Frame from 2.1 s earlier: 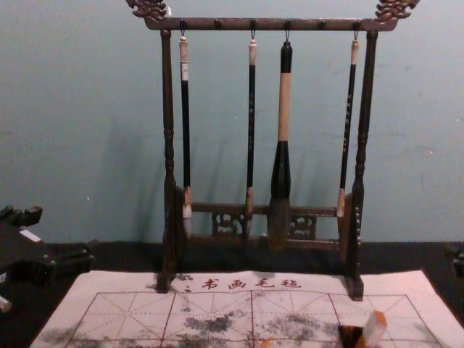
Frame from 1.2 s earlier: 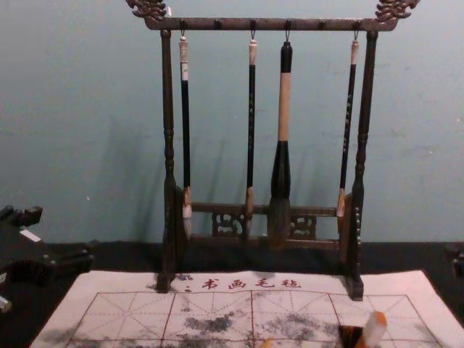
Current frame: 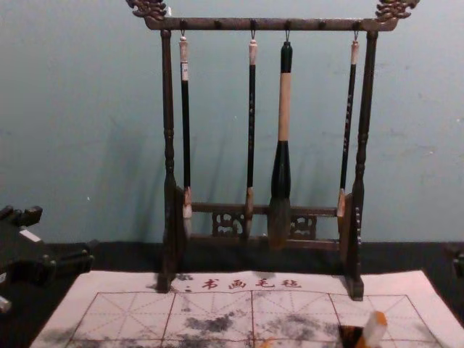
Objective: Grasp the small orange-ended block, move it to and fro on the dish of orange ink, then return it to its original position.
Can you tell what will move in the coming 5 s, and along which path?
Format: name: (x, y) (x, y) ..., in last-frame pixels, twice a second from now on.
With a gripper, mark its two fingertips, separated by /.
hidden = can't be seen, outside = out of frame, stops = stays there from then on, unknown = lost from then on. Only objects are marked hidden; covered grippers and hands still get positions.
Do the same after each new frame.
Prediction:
small orange-ended block: (370, 336) (370, 336) (370, 336) (370, 336) (370, 336) (370, 336) (370, 336) (369, 339) (369, 341) (368, 334) (359, 309)
robot's right gripper: (451, 249)/outside (442, 295)/outside (387, 347)/(436, 310) (337, 323)/(394, 306) (334, 317)/(392, 307) (336, 318)/(393, 307) (339, 318)/(389, 308) (353, 315)/(376, 311) (363, 314)/(371, 312) (362, 309)/(370, 307) (374, 277)/(381, 275)

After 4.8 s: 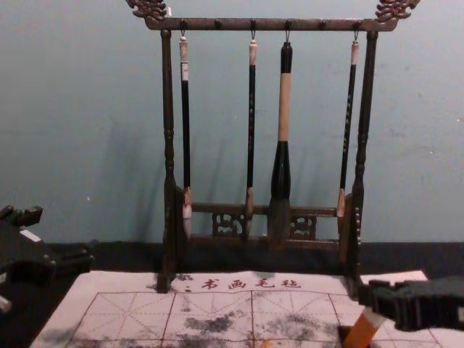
small orange-ended block: (367, 324) (347, 288) (328, 251) (285, 277) (273, 319) (265, 338) (258, 343) (260, 342) (267, 343) (277, 344) (279, 347)
robot's right gripper: (365, 290)/(373, 287) (382, 247)/(389, 244) (341, 205)/(347, 201) (277, 238)/(282, 233) (262, 288)/(266, 281) (252, 308)/(256, 301) (243, 315)/(247, 307) (245, 313)/(249, 305) (254, 315)/(257, 307) (263, 316)/(267, 308) (266, 323)/(269, 315)

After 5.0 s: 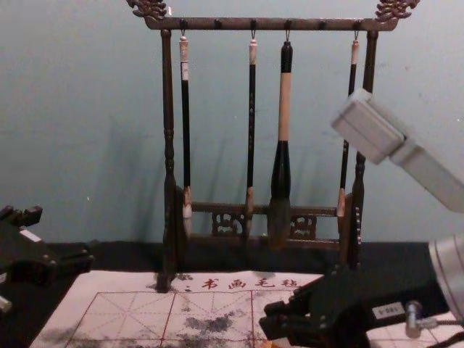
small orange-ended block: (279, 347) hidden hidden hidden hidden (251, 344) (261, 341) hidden hidden hidden hidden
robot's right gripper: (266, 323)/(269, 315) (260, 335)/(264, 327) (243, 338)/(247, 329) (226, 336)/(230, 328) (225, 328)/(229, 320) (235, 316)/(239, 309) (254, 312)/(258, 304) (263, 318)/(267, 310) (262, 334)/(266, 326) (246, 341)/(250, 333) (227, 334)/(231, 325)

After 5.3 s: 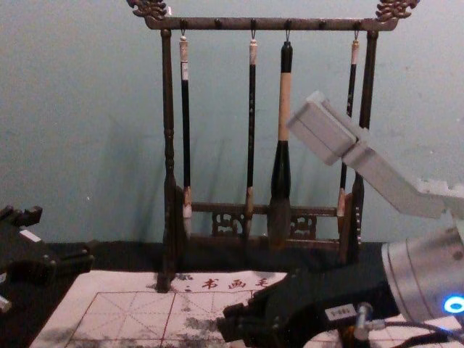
small orange-ended block: (238, 347) (248, 344) (259, 340) (270, 343) hidden hidden hidden hidden (240, 347) (248, 344) (255, 340)
robot's right gripper: (224, 326)/(229, 318) (232, 314)/(236, 307) (247, 312)/(251, 305) (258, 316)/(262, 309) (266, 319)/(270, 311) (266, 329)/(270, 321) (250, 336)/(254, 328) (234, 335)/(238, 327) (227, 324)/(232, 317) (234, 314)/(239, 308) (244, 312)/(248, 306)

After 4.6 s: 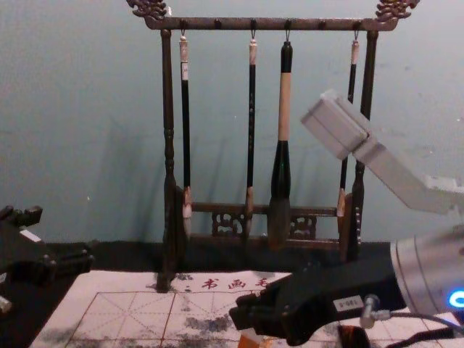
small orange-ended block: (249, 344) (256, 340) (265, 316) (287, 276) (349, 260) (375, 297) (371, 306) (372, 311) (369, 315) (365, 316) (367, 322)
robot's right gripper: (236, 314)/(241, 307) (246, 311)/(250, 305) (249, 303)/(253, 297) (276, 234)/(281, 229) (346, 221)/(351, 218) (370, 259)/(375, 255) (362, 268)/(368, 265) (363, 272)/(369, 268) (365, 280)/(371, 277) (356, 278)/(362, 275) (361, 282)/(367, 278)

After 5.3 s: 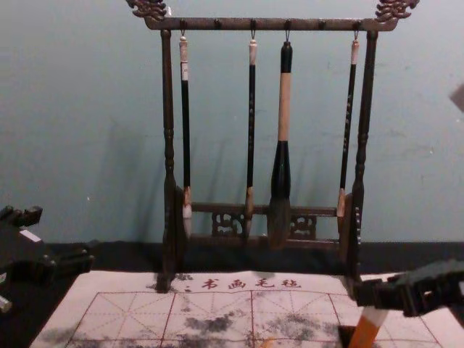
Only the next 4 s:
small orange-ended block: (368, 328) (364, 336) (360, 339) stops
robot's right gripper: (360, 291)/(366, 288) (355, 302)/(361, 299) (352, 306)/(358, 303) (348, 307)/(358, 301) (336, 312)/(367, 296) (330, 305)/(373, 282) (387, 251)/(440, 230) (407, 284)/(462, 261) (405, 283)/(460, 260)

